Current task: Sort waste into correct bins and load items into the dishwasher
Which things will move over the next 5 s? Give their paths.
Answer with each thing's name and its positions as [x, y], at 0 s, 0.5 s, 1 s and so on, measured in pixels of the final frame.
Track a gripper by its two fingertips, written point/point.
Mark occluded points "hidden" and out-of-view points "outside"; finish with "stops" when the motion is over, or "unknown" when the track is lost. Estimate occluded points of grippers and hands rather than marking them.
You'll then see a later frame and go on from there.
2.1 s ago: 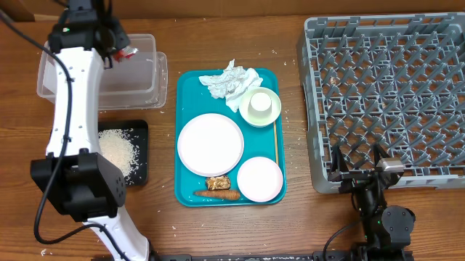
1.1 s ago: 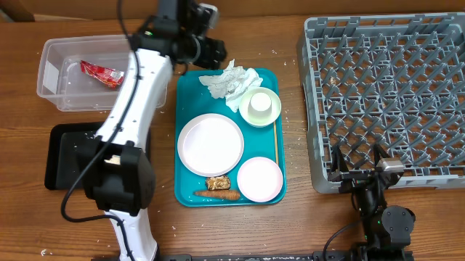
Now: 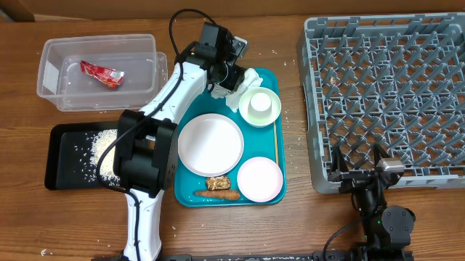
red wrapper: [102, 74] [102, 74] [102, 74] [102, 74] hidden [102, 74] [92, 77] stops
crumpled white napkin: [221, 80] [222, 80] [222, 80] [222, 70] [151, 33] [119, 66] [125, 80] stops
crumpled white napkin: [243, 88] [243, 88] [243, 88] [243, 88] [243, 88] [243, 88] [243, 88] [242, 88] [242, 88] [242, 88] [217, 35]
robot's left gripper: [230, 73]/[243, 78] [231, 75]/[243, 81] [238, 78]/[238, 78] [230, 60]/[230, 60] [161, 27]/[161, 27] [104, 38]/[114, 35] [143, 51]/[162, 47] [208, 56]/[230, 64] [222, 82]/[240, 92] [230, 89]/[230, 89] [197, 41]/[197, 41]

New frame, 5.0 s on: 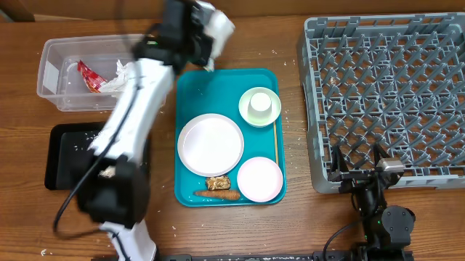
crumpled white napkin: [217, 35] [116, 44] [122, 76] stops
robot's left gripper: [197, 41]/[197, 41] [102, 53]/[116, 47] [104, 65]/[127, 53] [121, 71]/[145, 58] [163, 72]/[194, 66] [106, 72]/[142, 56] [92, 78]/[128, 60] stops
robot's right gripper: [337, 147]/[374, 144] [337, 147]/[374, 144] [337, 147]/[374, 144] [337, 147]/[374, 144] [337, 147]/[374, 144] [337, 147]/[374, 144] [337, 147]/[374, 144] [303, 174]/[333, 147] [294, 220]/[311, 174] [316, 174]/[346, 143] [345, 133]/[388, 102]

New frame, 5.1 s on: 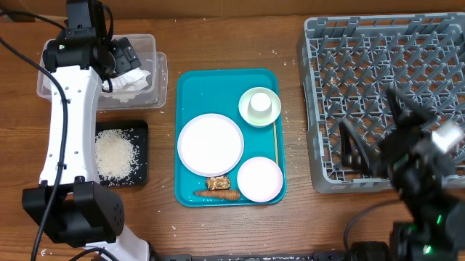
small white cup: [260, 104] [260, 104] [260, 104] [260, 104] [260, 104] [260, 104] [304, 81] [347, 58] [373, 44] hidden [454, 114]
robot's right gripper: [344, 115]/[389, 84] [287, 56]/[318, 40] [239, 91]/[267, 82] [242, 94]/[277, 94] [243, 102]/[276, 103] [247, 106]/[274, 108] [251, 107]/[273, 108] [289, 47]/[313, 52] [440, 34]/[461, 52] outside outside

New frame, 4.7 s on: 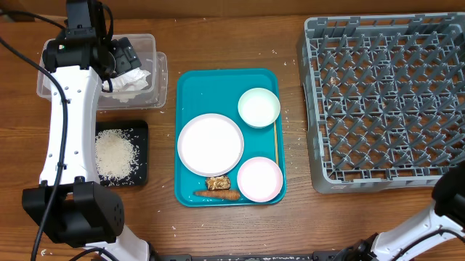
pale green-white bowl: [259, 107] [259, 107] [259, 107] [259, 107] [259, 107] [258, 107] [277, 75] [373, 32] [409, 28] [420, 30] [420, 31]
robot's right gripper: outside outside [462, 69]/outside [288, 40]/[317, 48] [228, 99]/[251, 101] [236, 105]/[241, 105] [248, 76]/[248, 76] [376, 14]/[376, 14] [433, 17]/[433, 17] [428, 23]/[428, 23] [427, 24]/[427, 24]

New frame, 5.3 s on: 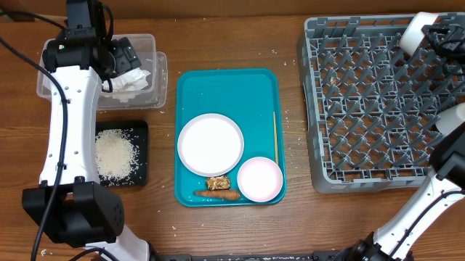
pale green-white bowl: [418, 33] [424, 37] [428, 53] [428, 62] stops
large pale pink plate: [211, 144] [211, 144] [211, 144] [211, 144] [211, 144] [211, 144] [211, 144] [208, 137] [249, 104] [301, 64] [352, 25]
robot's right gripper: [424, 28]/[424, 28] [433, 36]/[433, 37] [457, 50]/[458, 53] [453, 28]/[464, 48] [260, 74]/[295, 74] [215, 106]/[246, 99] [229, 121]/[243, 118] [237, 130]/[241, 129] [259, 89]/[259, 89] [369, 37]/[370, 37] [391, 33]/[391, 33]

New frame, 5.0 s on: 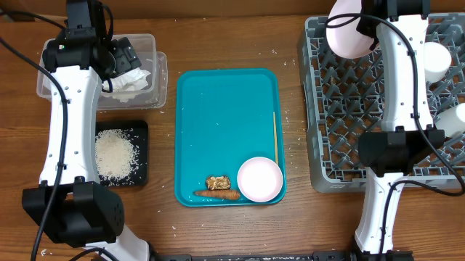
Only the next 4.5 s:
large pale pink plate: [352, 25] [346, 33] [336, 35] [336, 40] [332, 41] [329, 42] stops
small pink bowl: [259, 179] [259, 179] [259, 179] [259, 179] [259, 179] [259, 179] [259, 179] [259, 179] [259, 179] [262, 169]
robot's right gripper: [391, 33]/[391, 33] [382, 41]/[382, 41] [370, 43]/[370, 43] [368, 47]/[369, 47] [331, 47]/[343, 47] [281, 59]/[317, 62] [230, 138]/[266, 131] [226, 161]/[257, 159] [234, 170]/[254, 171] [242, 168]/[243, 168]

